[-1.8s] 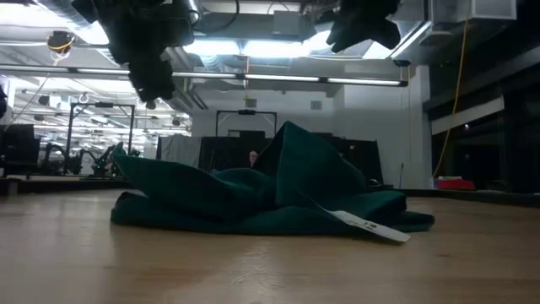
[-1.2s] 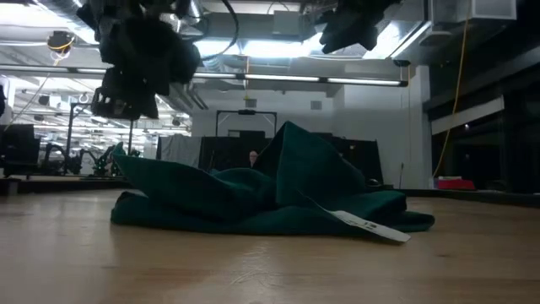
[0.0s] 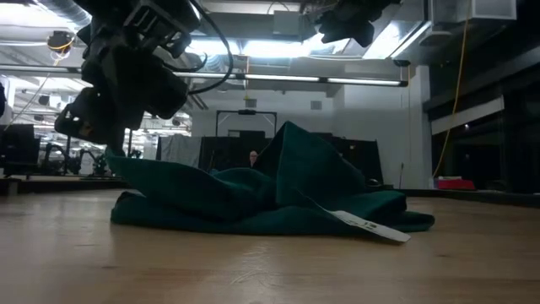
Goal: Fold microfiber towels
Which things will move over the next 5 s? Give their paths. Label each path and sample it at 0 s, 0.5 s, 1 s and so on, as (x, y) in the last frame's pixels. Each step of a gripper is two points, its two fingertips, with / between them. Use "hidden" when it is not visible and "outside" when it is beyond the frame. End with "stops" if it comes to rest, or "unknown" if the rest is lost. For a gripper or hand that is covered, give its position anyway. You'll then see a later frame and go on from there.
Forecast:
robot's left gripper: (115, 147)/(130, 129) (132, 172)/(149, 152) (133, 153)/(149, 135) (81, 175)/(96, 158) (99, 180)/(114, 161) (106, 196)/(123, 177) (92, 202)/(109, 184) (80, 192)/(96, 173) (53, 212)/(69, 195) (102, 209)/(119, 191) (130, 197)/(148, 179)

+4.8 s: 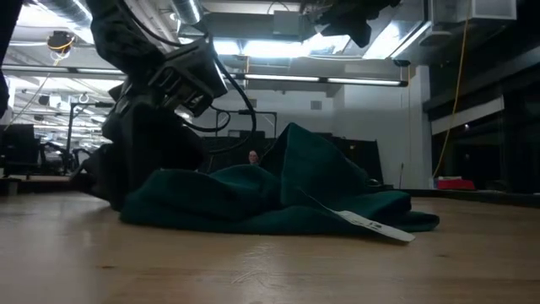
green microfiber towel: (278, 195) (277, 195) (276, 195) (276, 195) (277, 195) (277, 195) (281, 191) (272, 182) (223, 169) (217, 173) (212, 177)
robot's left gripper: (118, 204)/(136, 186) (139, 194)/(157, 177) (105, 203)/(121, 187) (109, 200)/(127, 183) (117, 208)/(137, 190) (126, 196)/(129, 194) (224, 137)/(224, 137) (204, 83)/(204, 83) (192, 50)/(192, 50) (199, 72)/(199, 72) (200, 84)/(200, 84)
robot's right gripper: (322, 23)/(322, 34) (323, 25)/(323, 36) (323, 23)/(323, 34) (323, 22)/(323, 34) (324, 21)/(323, 33) (325, 25)/(324, 35) (318, 17)/(318, 25) (322, 12)/(323, 20) (321, 11)/(323, 20) (311, 72)/(314, 82) (283, 86)/(286, 97)

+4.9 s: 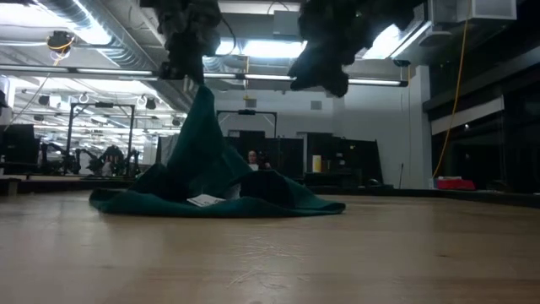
green microfiber towel: (212, 177) (212, 180) (211, 183) (210, 184) (208, 184) (208, 185) (208, 185) (208, 185) (211, 185) (228, 185) (263, 181)
robot's left gripper: (201, 83)/(201, 83) (198, 98)/(198, 98) (198, 114)/(198, 114) (195, 116)/(195, 116) (190, 116)/(190, 116) (184, 123)/(184, 123) (190, 121)/(190, 121) (193, 119)/(193, 119) (195, 118)/(195, 118) (199, 116)/(199, 116) (198, 116)/(198, 116)
robot's right gripper: (290, 80)/(292, 91) (258, 92)/(263, 107) (215, 107)/(222, 123) (199, 139)/(212, 153) (204, 152)/(220, 166) (216, 160)/(231, 175) (191, 132)/(205, 150) (183, 155)/(198, 171) (200, 200)/(211, 207) (234, 212)/(235, 212) (276, 195)/(277, 195)

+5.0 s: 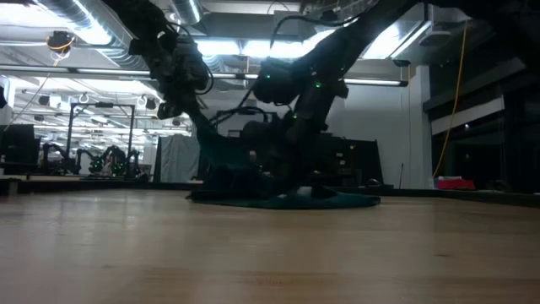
green microfiber towel: (263, 181) (261, 180) (263, 182) (262, 181) (264, 177) (268, 170) (273, 150) (277, 130) (290, 97) (307, 55) (247, 40)
robot's left gripper: (198, 116)/(198, 116) (205, 114)/(205, 114) (207, 129)/(207, 129) (200, 130)/(200, 130) (195, 131)/(195, 131) (197, 123)/(197, 123) (212, 71)/(212, 71) (209, 28)/(209, 28) outside outside outside
robot's right gripper: (276, 195)/(277, 195) (258, 153)/(272, 164) (263, 191)/(275, 198) (270, 204)/(271, 204) (277, 169)/(277, 169) (289, 119)/(289, 119) (299, 66)/(299, 66) (317, 17)/(317, 17) outside outside outside

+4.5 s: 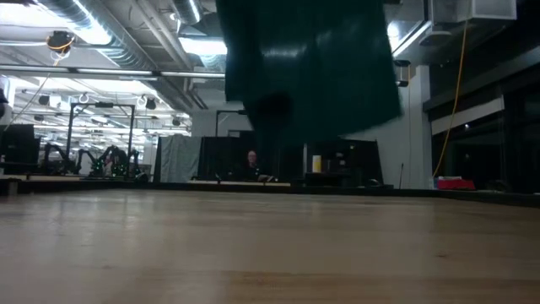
green microfiber towel: (307, 55) (247, 40) (187, 25) (183, 16) (195, 12) (277, 21) (390, 21) hidden hidden hidden (262, 42)

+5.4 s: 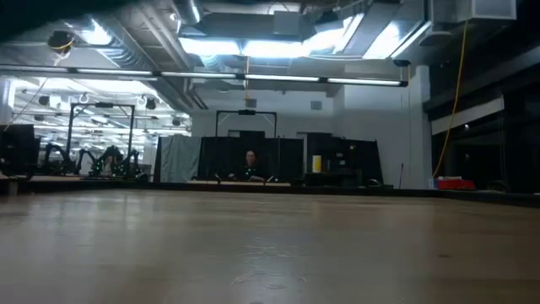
green microfiber towel: (76, 10) (251, 155) (157, 184) (182, 195) stops
robot's left gripper: outside (110, 70)/(110, 70) (110, 83)/(110, 83) (112, 74)/(115, 60) (95, 99)/(104, 81) (93, 112)/(105, 96) (91, 113)/(103, 97) (88, 115)/(101, 98) stops
robot's right gripper: outside (393, 53)/(393, 53) (382, 96)/(382, 96) (360, 57)/(368, 77) (314, 59)/(320, 81) (278, 93)/(287, 114) (262, 141)/(271, 157) (264, 160)/(274, 175) (266, 161)/(276, 175) (266, 169)/(277, 184) (263, 174)/(272, 187)

